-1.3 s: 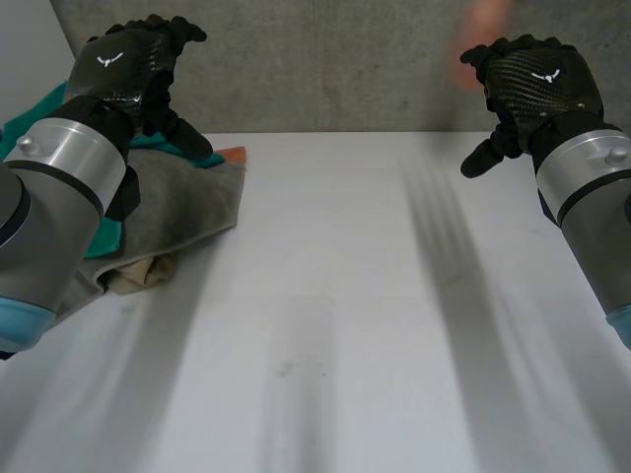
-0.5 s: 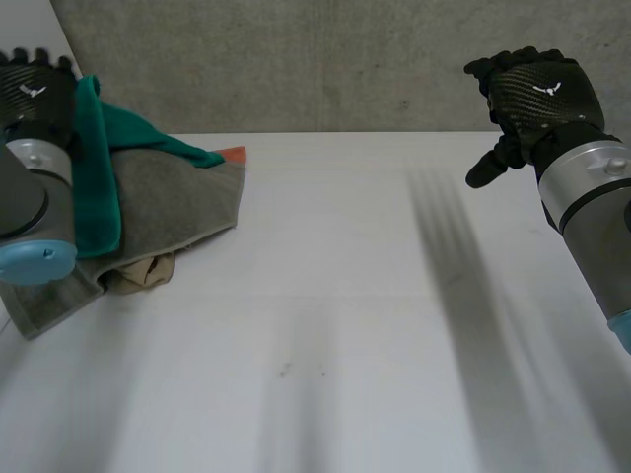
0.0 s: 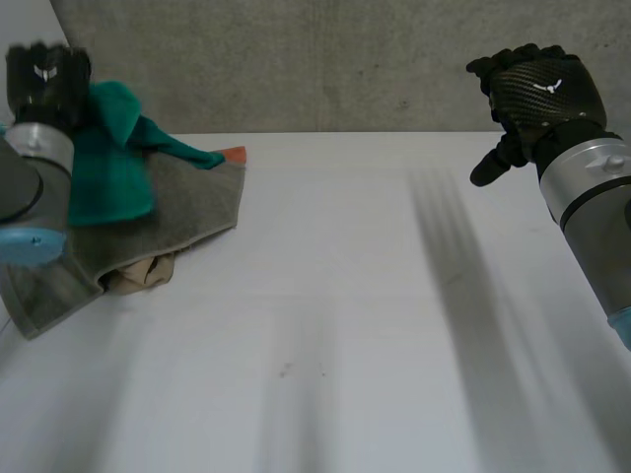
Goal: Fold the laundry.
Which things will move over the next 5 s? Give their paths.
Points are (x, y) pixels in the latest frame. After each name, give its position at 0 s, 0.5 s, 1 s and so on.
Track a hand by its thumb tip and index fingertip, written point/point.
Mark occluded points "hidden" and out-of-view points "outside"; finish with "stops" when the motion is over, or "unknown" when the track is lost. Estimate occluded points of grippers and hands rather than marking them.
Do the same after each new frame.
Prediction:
green towel: (97, 158) (196, 195) (295, 232) (377, 264) (387, 281) (392, 291) (392, 291) (392, 289) (390, 285) (375, 281) (344, 254)
left robot hand: (77, 110)/(83, 74) (140, 158)/(148, 124) (202, 206)/(214, 175) (259, 254)/(272, 219) (292, 300)/(304, 242) (307, 305)/(311, 237) (292, 270)/(290, 204) (277, 267)/(276, 204) (262, 260)/(259, 216) (230, 230)/(233, 195) (219, 158)/(229, 124)
right robot hand: (475, 181)/(468, 68) (492, 205)/(476, 118) (509, 229)/(483, 169) (519, 256)/(486, 215) (502, 297)/(468, 244) (493, 324)/(459, 264) (499, 315)/(467, 256) (504, 303)/(474, 248) (502, 316)/(471, 260) (502, 287)/(475, 233) (494, 295)/(470, 264)

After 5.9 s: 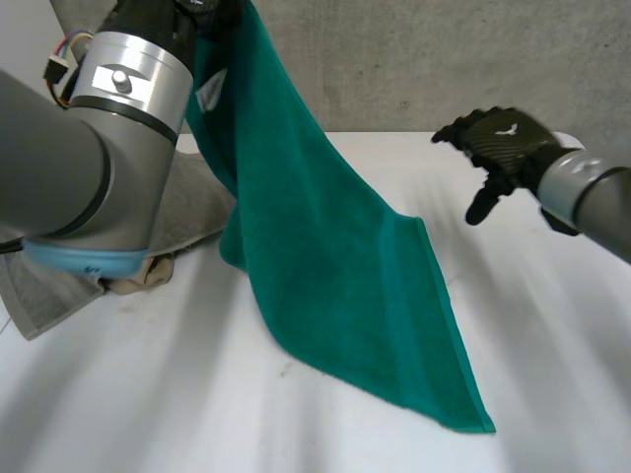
green towel: (333, 261) (350, 315) (350, 315) (350, 315) (343, 320) (337, 325) (330, 330) (342, 290) (353, 249) (354, 258) (353, 259)
left robot hand: (221, 34)/(235, 12) (235, 64)/(251, 8) (314, 357)/(338, 273) (362, 364)/(378, 290) (314, 336)/(328, 274) (267, 308)/(278, 258) (219, 280)/(228, 241) (239, 285)/(255, 246) (259, 291)/(283, 251) (241, 304)/(259, 258) (229, 321)/(238, 274)
right robot hand: (471, 221)/(434, 140) (390, 283)/(350, 224) (458, 291)/(421, 217) (498, 317)/(458, 240) (448, 309)/(410, 250) (397, 301)/(362, 259) (347, 293)/(314, 269) (415, 299)/(382, 265) (483, 305)/(451, 261) (483, 313)/(449, 269) (484, 316)/(453, 271)

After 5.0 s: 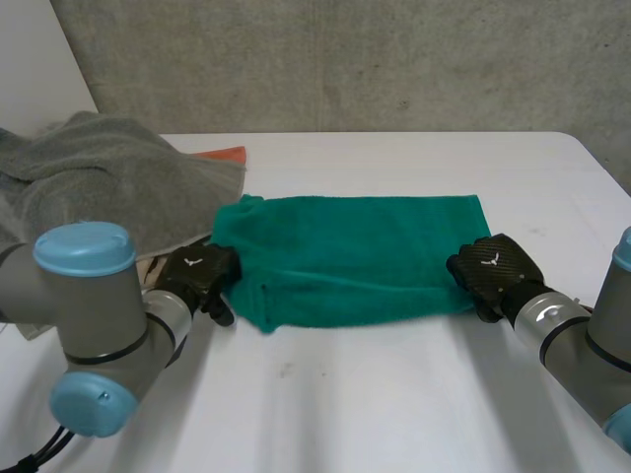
green towel: (353, 259) (380, 182) (375, 222) (364, 170) (351, 240) (350, 243) (351, 245) (357, 256) (363, 266) stops
left robot hand: (229, 321)/(238, 274) (180, 166)/(187, 136) (213, 172)/(227, 133) (211, 160)/(229, 131) (210, 287)/(229, 244) (206, 301)/(224, 263) (218, 288)/(234, 259) (211, 255)/(231, 222) (205, 222)/(229, 185) (201, 197)/(221, 162) (197, 177)/(214, 143)
right robot hand: (484, 316)/(453, 271) (586, 174)/(556, 133) (564, 171)/(532, 130) (548, 177)/(523, 147) (511, 299)/(482, 254) (511, 309)/(482, 264) (514, 313)/(487, 267) (528, 316)/(504, 268) (542, 319)/(521, 269) (500, 349)/(482, 289) (466, 373)/(451, 305)

